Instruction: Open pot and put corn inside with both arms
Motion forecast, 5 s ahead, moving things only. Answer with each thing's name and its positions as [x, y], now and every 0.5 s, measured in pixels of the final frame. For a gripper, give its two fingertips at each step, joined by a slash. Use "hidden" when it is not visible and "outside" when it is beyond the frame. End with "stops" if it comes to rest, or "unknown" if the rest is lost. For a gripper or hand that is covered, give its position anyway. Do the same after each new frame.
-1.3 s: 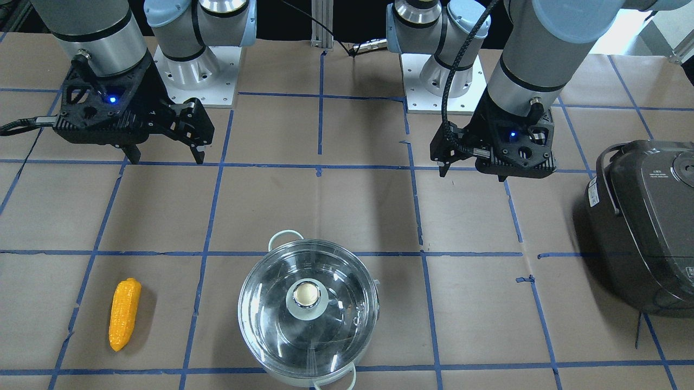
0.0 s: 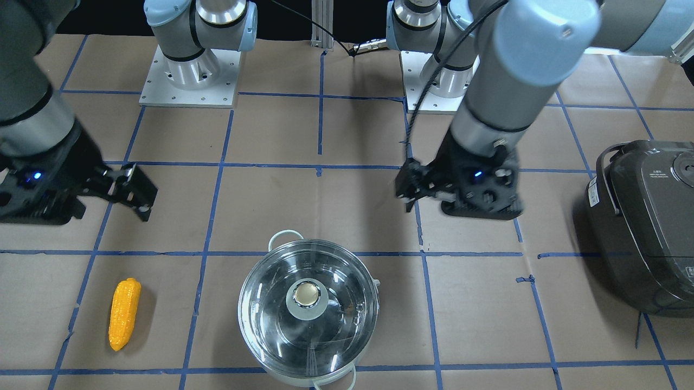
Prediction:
yellow corn cob: [125, 314] [125, 314] [125, 314] [126, 315] [116, 308] [97, 294] [115, 300] [170, 309] [264, 319] [296, 318] [304, 312]
glass pot lid with knob: [308, 307] [308, 307] [308, 307] [308, 307] [308, 307] [308, 307] [339, 295] [400, 294] [494, 309] [511, 315] [497, 318]
robot's left gripper: [461, 213]/[406, 209] [361, 264]/[305, 261] [325, 288]/[271, 286] [325, 291]/[272, 289] [326, 293]/[275, 290] [323, 294]/[286, 293] [332, 279]/[303, 279] [429, 279]/[398, 278] [535, 298]/[509, 300] [518, 304]/[496, 306] [507, 304]/[486, 306]
robot's right gripper: [146, 220]/[86, 218] [122, 290]/[68, 294] [148, 305]/[102, 312] [150, 303]/[113, 309] [133, 308]/[112, 311] [116, 284]/[93, 286] [114, 275]/[89, 277] [198, 291]/[173, 294] [285, 300]/[262, 304] [317, 301]/[296, 305] [319, 300]/[299, 303]

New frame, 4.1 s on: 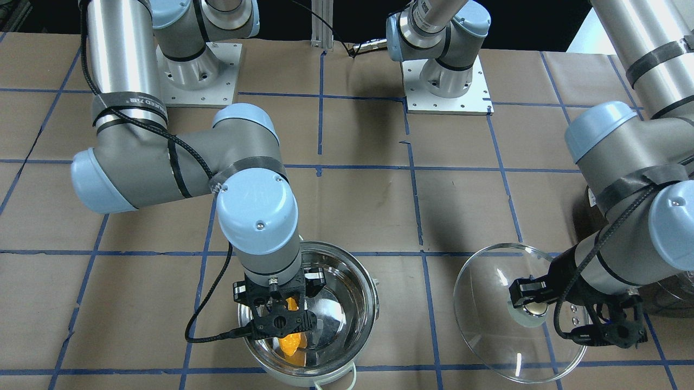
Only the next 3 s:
yellow corn cob: [291, 322] [298, 316] [306, 310] stops
glass pot lid with knob: [520, 313] [507, 316] [493, 319] stops
robot's left gripper: [538, 300]/[513, 302] [511, 302]/[490, 304] [507, 305]/[486, 307] [524, 299]/[483, 303] [523, 230]/[475, 231] [516, 193]/[464, 192] [510, 189]/[458, 188]
robot's right gripper: [297, 301]/[275, 305] [320, 302]/[299, 305] [319, 299]/[297, 303] [327, 292]/[279, 299] [269, 234]/[213, 237] [201, 175]/[146, 174] [195, 167]/[137, 165]

